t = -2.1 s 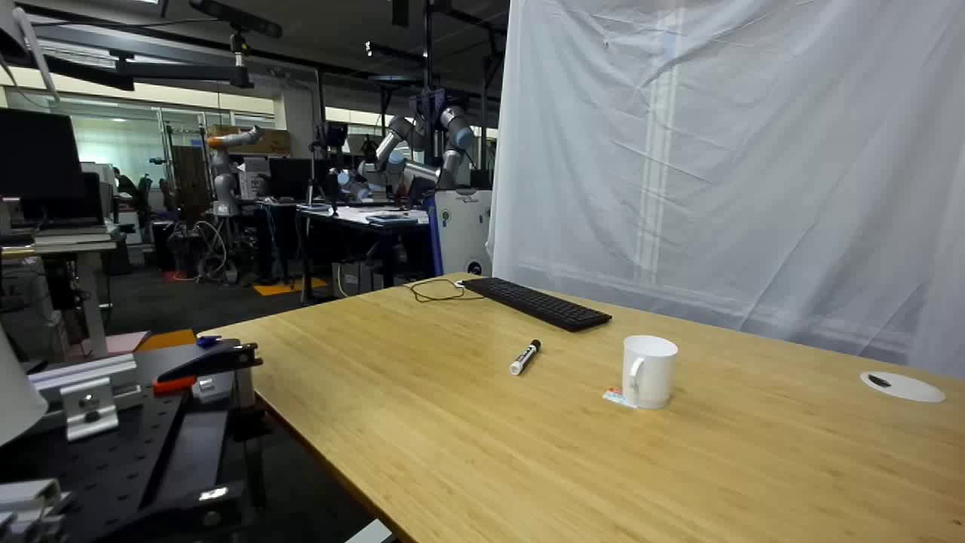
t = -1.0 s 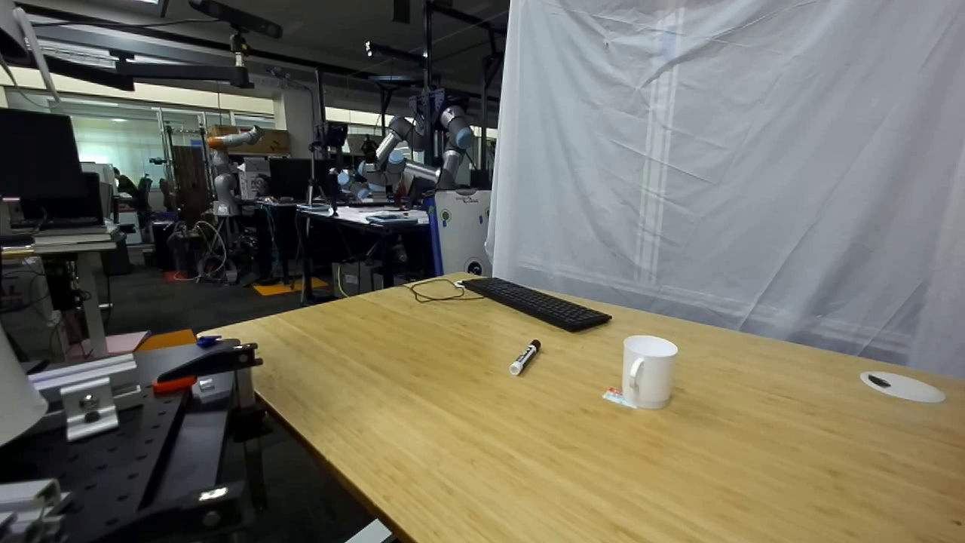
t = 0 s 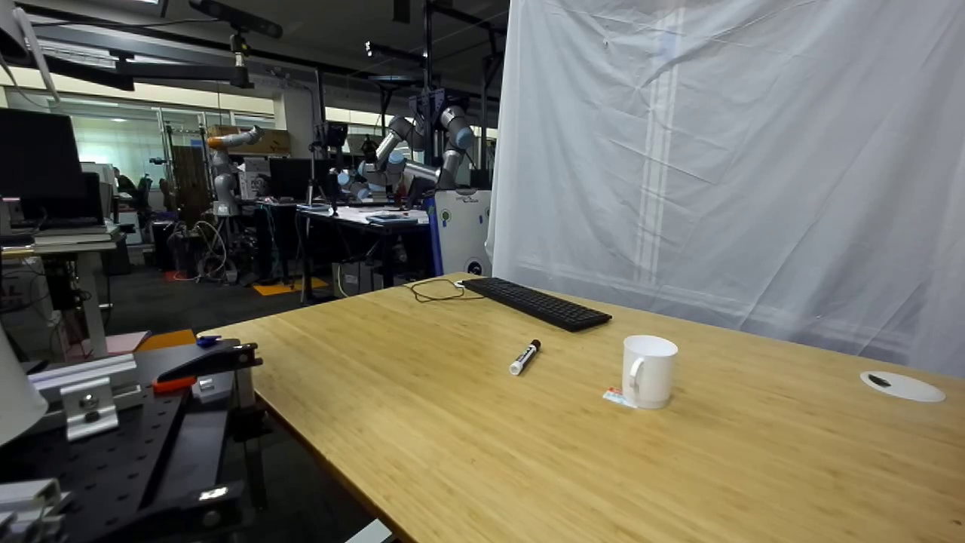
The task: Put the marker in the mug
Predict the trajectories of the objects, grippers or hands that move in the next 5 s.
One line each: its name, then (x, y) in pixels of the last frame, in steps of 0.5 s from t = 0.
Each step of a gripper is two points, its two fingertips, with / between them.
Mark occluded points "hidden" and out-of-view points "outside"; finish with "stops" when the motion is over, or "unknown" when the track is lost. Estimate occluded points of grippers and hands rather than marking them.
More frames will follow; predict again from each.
gripper: (447, 4)/(405, 20) (447, 4)/(405, 20) (447, 4)/(405, 20) (456, 33)/(414, 45) (481, 113)/(437, 115) (498, 168)/(452, 164) (524, 219)/(478, 212) (535, 238)/(489, 232) (535, 235)/(490, 229) (534, 244)/(489, 237) (533, 285)/(490, 275)

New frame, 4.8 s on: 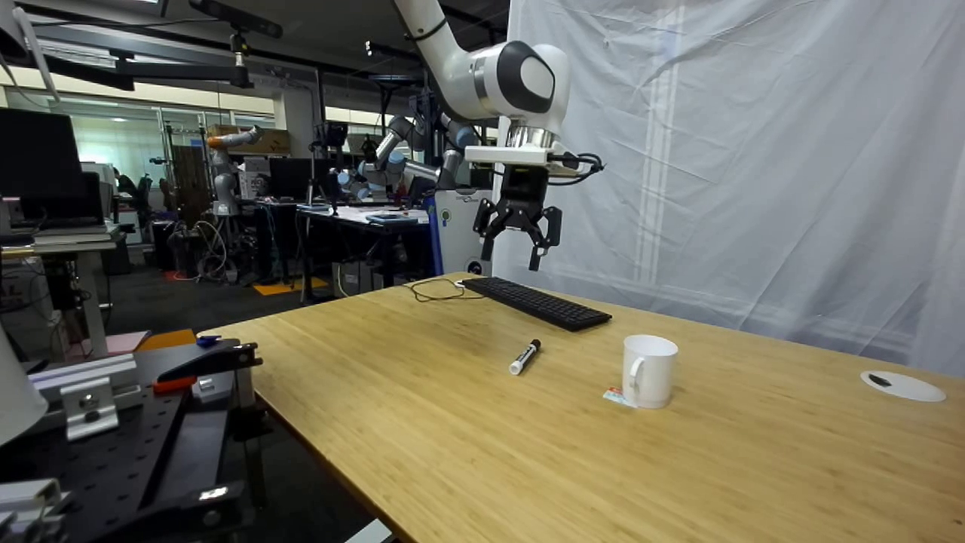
black and white marker: (525, 357) (525, 357) (525, 357) (525, 357) (525, 357) (524, 357) (524, 357) (534, 354) (544, 335) (556, 312) (568, 303)
gripper: (533, 270)/(488, 261) (533, 304)/(490, 293) (534, 332)/(490, 322) (539, 338)/(495, 329) (546, 350)/(501, 342) (542, 355)/(507, 349) (533, 352)/(521, 350) (538, 352)/(529, 351) (564, 334)/(556, 332) (574, 304)/(568, 301) (586, 289)/(583, 287)

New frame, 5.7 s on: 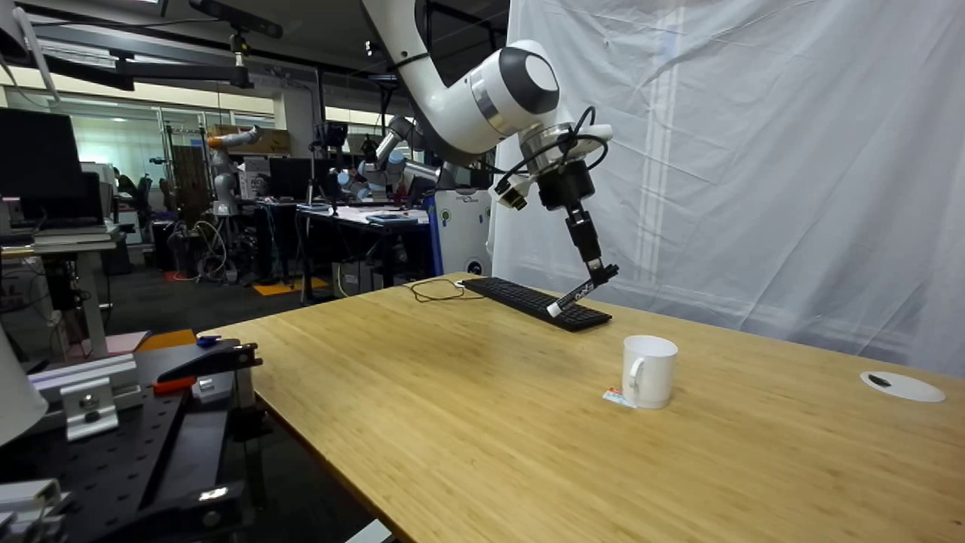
black and white marker: (584, 291) (591, 289) (615, 293) (627, 283) (647, 279) (656, 280) (654, 281) (658, 282) (671, 278) (666, 283) (665, 303)
gripper: (602, 283)/(600, 282) (607, 277)/(606, 277) (634, 282)/(633, 282) (642, 271)/(640, 272) (664, 266)/(662, 267) (670, 268)/(667, 270) (670, 269)/(666, 270) (668, 273)/(665, 274) (686, 263)/(684, 265) (677, 266)/(674, 269) (676, 289)/(673, 291)

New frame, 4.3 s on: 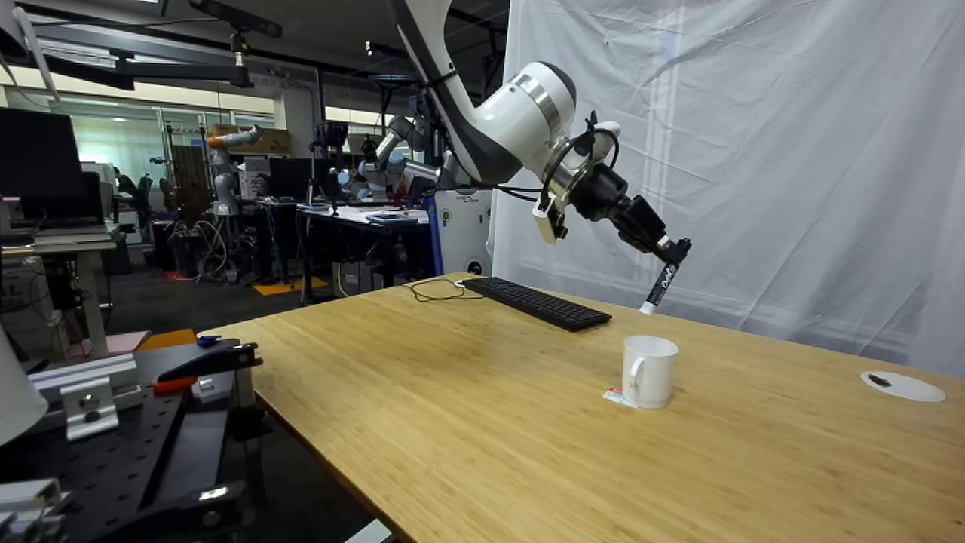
black and white marker: (666, 276) (665, 297) (665, 313) (665, 322) (664, 332) (659, 356) stops
gripper: (679, 261)/(676, 264) (676, 282)/(674, 284) (675, 299)/(672, 301) (675, 306)/(672, 307) (674, 311)/(672, 313) (676, 306)/(666, 312) (672, 290)/(661, 299) (653, 255)/(641, 267) (622, 248)/(597, 258) (611, 263)/(578, 269) (602, 267)/(569, 269)

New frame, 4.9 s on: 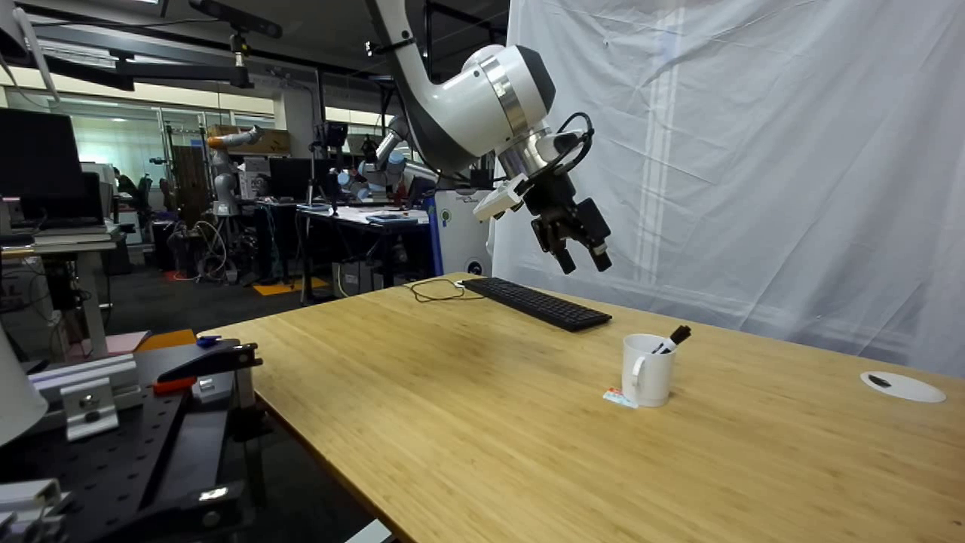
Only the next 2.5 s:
gripper: (603, 268)/(569, 270) (598, 265)/(565, 263) (578, 247)/(543, 247) (561, 229)/(524, 230) (551, 234)/(513, 236) (545, 238)/(507, 240)

